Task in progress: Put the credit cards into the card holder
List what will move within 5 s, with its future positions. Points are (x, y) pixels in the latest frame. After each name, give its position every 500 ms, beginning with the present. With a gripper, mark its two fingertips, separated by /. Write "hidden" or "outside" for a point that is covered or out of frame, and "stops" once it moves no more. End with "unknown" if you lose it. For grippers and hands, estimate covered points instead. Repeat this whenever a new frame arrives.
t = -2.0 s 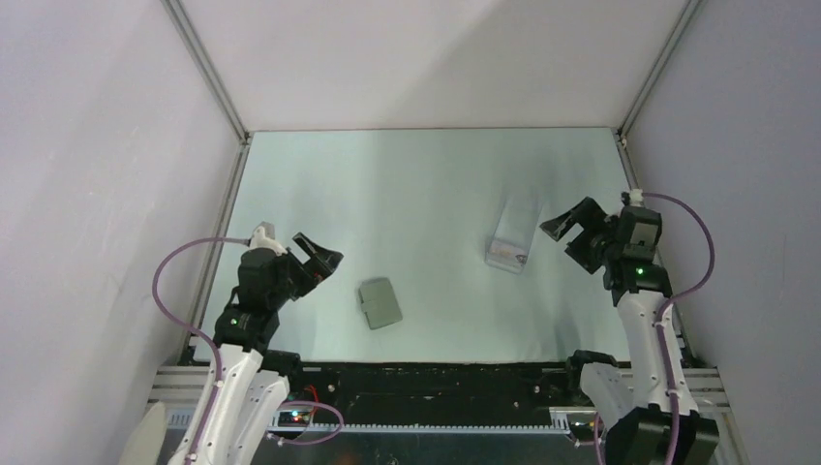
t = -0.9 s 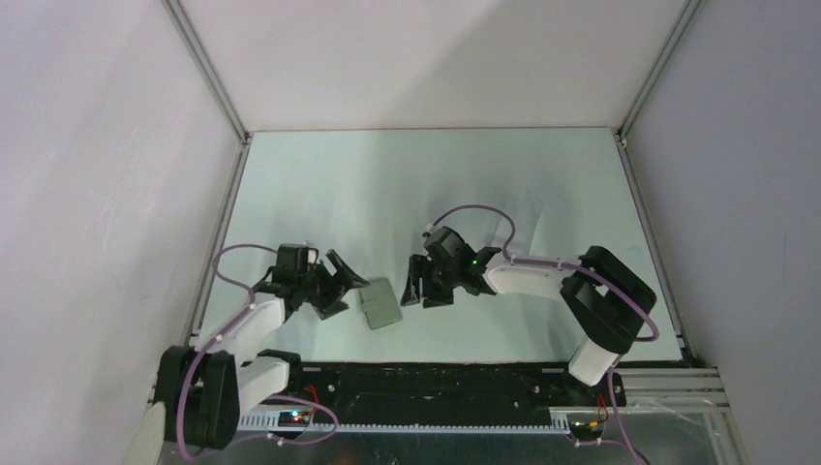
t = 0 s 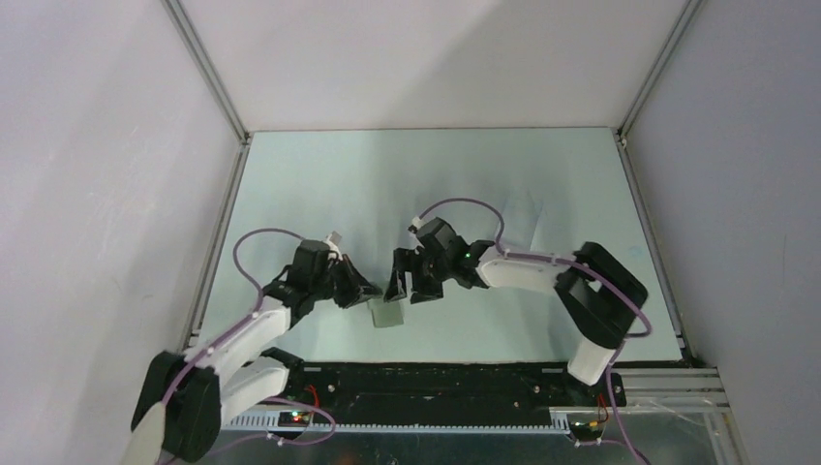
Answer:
green card holder: (386, 308) hidden hidden (386, 270) (413, 261) (429, 257) (421, 257) (420, 255) (420, 261) (417, 288) (416, 291)
robot's left gripper: (380, 292)/(380, 292) (366, 270)/(366, 270) (366, 270)/(366, 270) (366, 268)/(366, 268) (359, 279)/(367, 258) (375, 262)/(386, 249) (411, 255)/(414, 252) (405, 249)/(405, 249) (407, 252)/(407, 252) (407, 280)/(407, 280) (406, 281)/(406, 281)
robot's right gripper: (386, 299)/(410, 300) (391, 307)/(422, 293) (370, 304)/(398, 282) (380, 288)/(382, 286) (389, 287)/(389, 287) (438, 267)/(438, 267) (430, 265)/(430, 265) (431, 263)/(431, 263) (429, 259)/(454, 257) (409, 284)/(443, 269) (420, 283)/(435, 275)

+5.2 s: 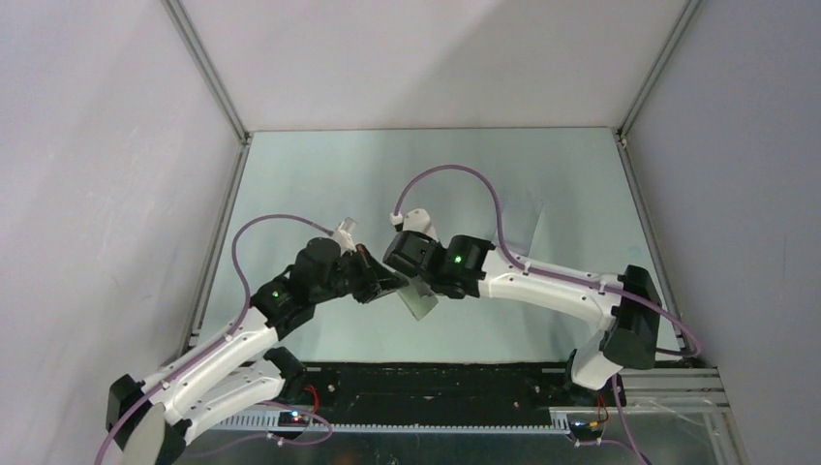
green card holder: (416, 292) (421, 299) (421, 308) (419, 311) (426, 312) (443, 315) (440, 333) (438, 340) (444, 338) (437, 330) (437, 307)
robot's left gripper: (406, 282)/(406, 282) (409, 289)/(409, 289) (409, 298)/(409, 298) (408, 300)/(408, 300) (401, 297)/(413, 296) (384, 271)/(405, 282) (404, 272)/(411, 313) (452, 295)/(442, 343) (464, 322)/(460, 336) (439, 310)/(439, 310) (443, 288)/(443, 288)
robot's right gripper: (425, 279)/(434, 275) (473, 271)/(481, 269) (440, 286)/(465, 278) (437, 301)/(443, 298) (442, 298)/(442, 298) (450, 305)/(450, 305) (453, 325)/(453, 325) (450, 331)/(450, 331) (452, 322)/(452, 322) (451, 289)/(456, 277) (457, 283)/(464, 269)

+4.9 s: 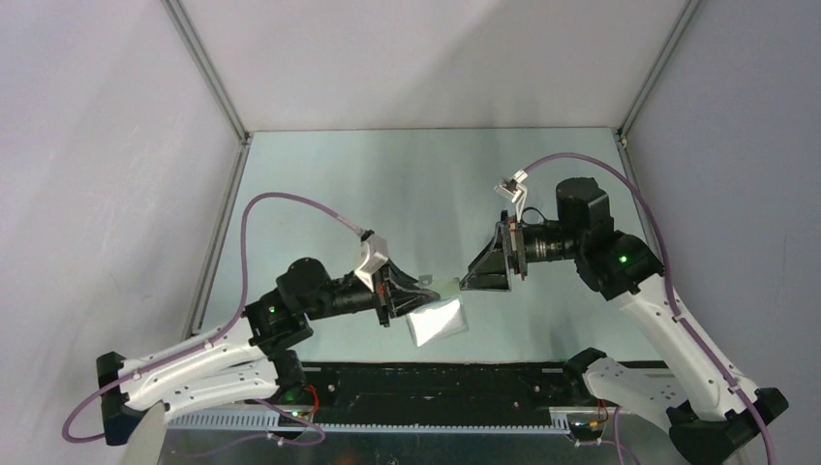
green card holder: (436, 311) (436, 298) (432, 287) (433, 276) (441, 249) (443, 248) (443, 247) (443, 248) stops
robot's left gripper: (440, 293)/(440, 293) (438, 277)/(438, 277) (437, 267)/(437, 267) (424, 242)/(438, 257) (396, 253)/(411, 259) (396, 265)/(413, 266) (400, 262)/(417, 265) (407, 245)/(421, 251) (392, 265)/(413, 267) (405, 264)/(425, 269) (412, 249)/(429, 255)
robot's right gripper: (460, 283)/(468, 268) (445, 279)/(449, 272) (440, 267)/(442, 264) (439, 261)/(439, 261) (452, 235)/(452, 235) stops

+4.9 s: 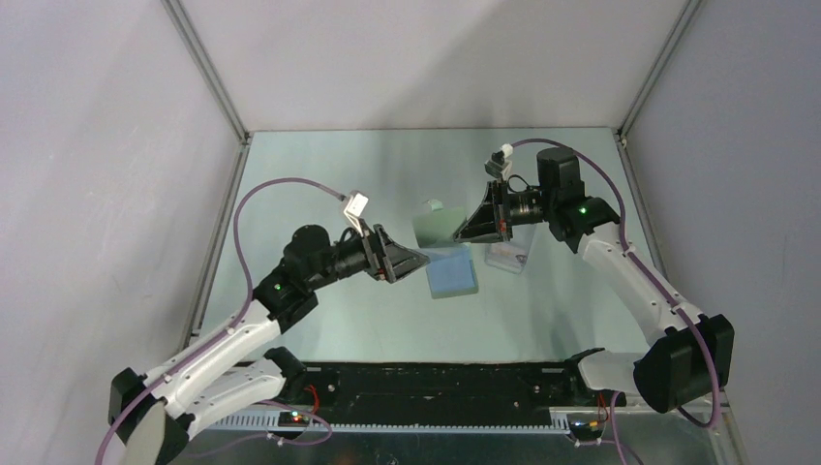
green card holder: (446, 253) (445, 252) (445, 250) (449, 244) (454, 236) (455, 227) (453, 229) (445, 245) (445, 260) (442, 265) (434, 266)
robot's left gripper: (411, 250)/(428, 257) (423, 240)/(433, 245) (427, 241)/(427, 241) (427, 245)/(427, 245) (425, 242)/(429, 253) (437, 253)/(442, 263) (448, 252)/(448, 252) (436, 266)/(436, 266) (435, 276)/(435, 276) (432, 279)/(432, 279) (423, 278)/(423, 278)
robot's right gripper: (455, 238)/(455, 238) (447, 244)/(447, 244) (449, 228)/(450, 236) (441, 242)/(444, 248) (437, 244)/(437, 244) (440, 220)/(440, 220) (438, 224)/(438, 224) (433, 244)/(433, 244) (443, 263)/(444, 264) (442, 271)/(442, 271) (433, 278)/(433, 278)

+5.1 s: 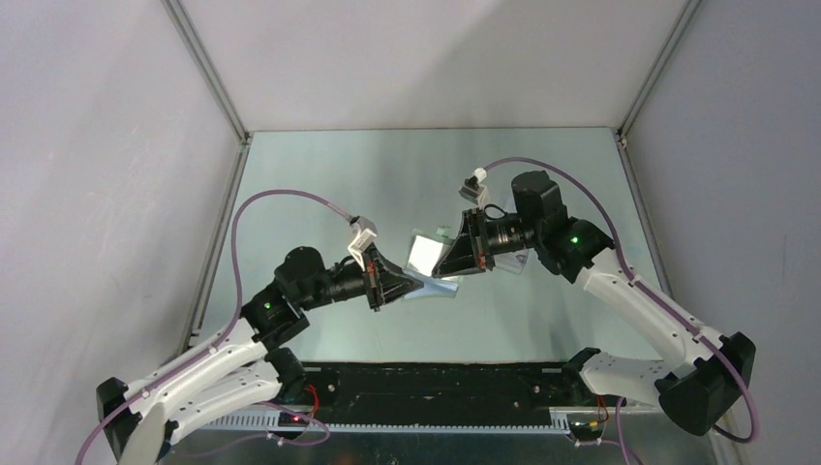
green card holder: (432, 266) (432, 268) (482, 253) (536, 249) (546, 257) (546, 260) (542, 261) (538, 262) stops
clear plastic card box: (514, 232) (514, 232) (514, 232) (514, 232) (514, 232) (495, 232) (466, 236) (440, 247) stops
robot's left gripper: (421, 278)/(421, 278) (417, 282)/(418, 284) (421, 268)/(442, 275) (463, 242)/(488, 241) (480, 234)/(499, 234) (488, 238)/(488, 238) (445, 247)/(445, 247) (409, 261)/(425, 262) (406, 223)/(430, 231) (418, 216)/(436, 230) (421, 206)/(438, 219)
robot's right gripper: (434, 275)/(434, 275) (439, 270)/(439, 270) (487, 241)/(487, 241) (546, 249)/(546, 249) (555, 256)/(555, 256) (552, 257)/(552, 257) (547, 256)/(547, 256) (544, 257)/(544, 257) stops

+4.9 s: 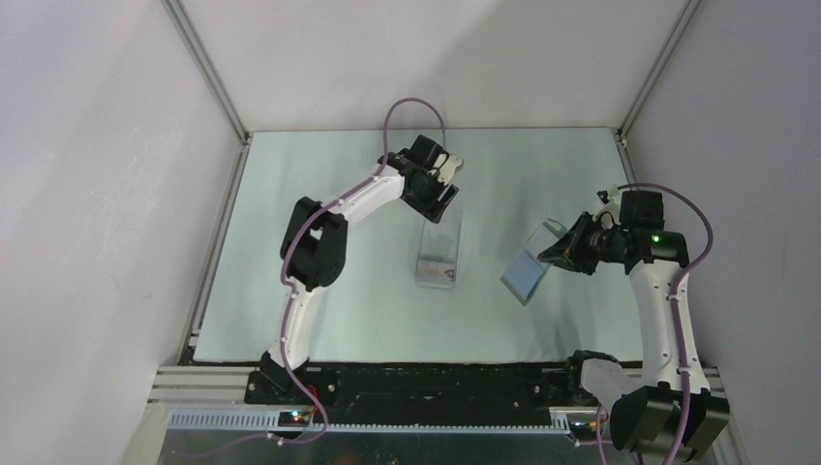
green card holder: (535, 262) (534, 264) (532, 266) (531, 265) (531, 265) (531, 265) (531, 265) (530, 265) (509, 274) (489, 283) (486, 283)
clear plastic card box: (440, 247) (433, 248) (428, 250) (416, 252) (416, 252) (416, 252) (415, 252) (427, 240) (417, 237) (402, 231) (402, 231)
robot's left gripper: (420, 207)/(438, 220) (427, 213)/(430, 215) (419, 215)/(419, 215) (376, 232)/(392, 231) (369, 225)/(389, 235) (381, 216)/(396, 229) (386, 225)/(391, 229) (387, 231)/(387, 231) (377, 240)/(377, 240) (354, 243)/(368, 241) (337, 217)/(368, 212)
robot's right gripper: (541, 257)/(541, 257) (540, 258)/(540, 258) (539, 259)/(539, 259) (538, 259)/(538, 259) (537, 259)/(537, 259) (537, 259)/(537, 259) (537, 259)/(537, 259) (536, 259)/(536, 259) (517, 265)/(517, 265) (494, 276)/(494, 276) (485, 279)/(485, 279)

